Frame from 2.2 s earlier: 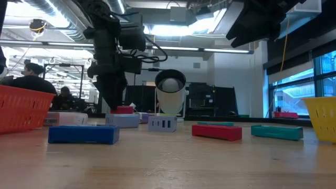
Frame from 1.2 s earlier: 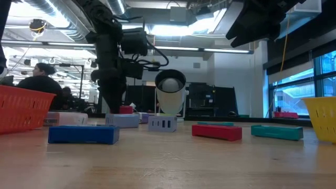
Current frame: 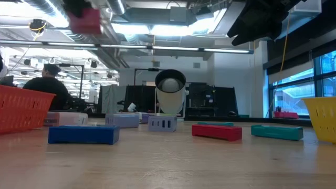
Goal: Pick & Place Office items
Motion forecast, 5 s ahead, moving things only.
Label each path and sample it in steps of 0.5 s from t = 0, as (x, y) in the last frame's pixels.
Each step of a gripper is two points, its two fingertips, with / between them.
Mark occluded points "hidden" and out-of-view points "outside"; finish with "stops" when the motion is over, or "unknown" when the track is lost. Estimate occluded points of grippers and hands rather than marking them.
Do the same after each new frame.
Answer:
red stapler: (85, 21) (42, 32) (20, 60) (8, 84) hidden hidden hidden hidden hidden hidden hidden
robot's left gripper: (82, 26)/(79, 18) (43, 39)/(34, 33) (16, 63)/(5, 58) outside outside outside (35, 51)/(14, 38) (62, 86)/(40, 82) (81, 97)/(55, 88) (84, 116)/(60, 111) (89, 115)/(65, 106)
robot's right gripper: (228, 36)/(232, 45) (227, 35)/(232, 43) (227, 34)/(231, 43) (226, 32)/(230, 41) (226, 32)/(230, 41) (226, 32)/(230, 41) (225, 31)/(229, 41) (225, 31)/(229, 41) (225, 30)/(229, 40) (228, 24)/(230, 35) (229, 19)/(231, 32)

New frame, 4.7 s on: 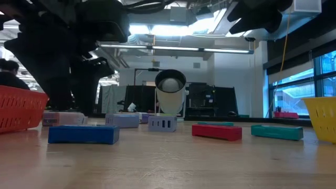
blue stapler: (83, 134) (83, 134) (85, 134) (85, 133) (101, 100) (141, 35) (171, 3) hidden hidden hidden hidden
robot's left gripper: (89, 115)/(68, 111) (93, 115)/(70, 105) (92, 137)/(68, 137) (86, 136)/(70, 137) (88, 117)/(68, 110) (140, 51)/(127, 31) (169, 15)/outside (170, 3)/outside outside outside outside
robot's right gripper: (229, 20)/(231, 32) (230, 18)/(232, 31) (236, 12)/(236, 25) (235, 12)/(235, 25) (237, 14)/(236, 25) (227, 21)/(224, 23) outside outside outside outside outside

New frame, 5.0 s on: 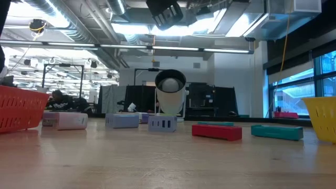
robot's left gripper: outside outside outside outside outside outside outside outside outside (143, 4)/outside (147, 9)/(144, 1)
robot's right gripper: outside outside outside outside outside outside outside outside (215, 3)/(214, 6) (289, 38)/(287, 42) outside

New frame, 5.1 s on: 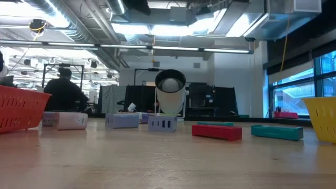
robot's left gripper: (149, 14)/(146, 6) (164, 33)/(159, 27) (165, 48)/(160, 43) (154, 48)/(149, 45) (155, 46)/(150, 43) (161, 6)/outside (139, 23)/(137, 17) (136, 29)/(133, 24) (135, 30)/(132, 26) (135, 31)/(132, 27) (133, 33)/(130, 30)
robot's right gripper: outside outside outside outside (259, 70)/(258, 67) (216, 32)/(220, 38) (216, 64)/(219, 67) (221, 87)/(220, 90) (222, 93)/(223, 95) (221, 101)/(219, 103) (225, 120)/(221, 120)

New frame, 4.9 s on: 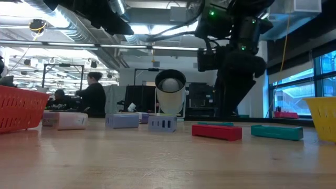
teal stapler: (215, 126) (215, 126) (215, 126) (215, 126) (214, 125) (213, 125) (207, 95) (252, 85) (298, 74) hidden hidden
robot's left gripper: (133, 33)/(130, 29) (132, 35)/(129, 31) (131, 37)/(127, 34) (129, 40)/(125, 36) (129, 40)/(125, 37) stops
robot's right gripper: (224, 116)/(221, 117) (220, 122)/(216, 122) (220, 133)/(216, 132) (218, 133)/(216, 132) (215, 130)/(214, 130) (213, 127)/(212, 127) (207, 97)/(207, 99) (237, 78)/(236, 81) (300, 75)/(295, 78) outside outside

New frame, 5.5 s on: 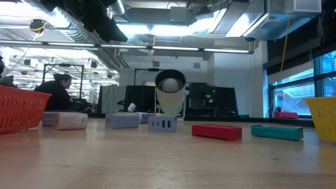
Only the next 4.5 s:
robot's right gripper: outside outside (271, 51)/(275, 66) (246, 88)/(253, 100) (250, 96)/(258, 99) (268, 100)/(277, 104) (263, 115)/(271, 116) (262, 120)/(271, 120) (264, 133)/(271, 131) (267, 140)/(270, 138)

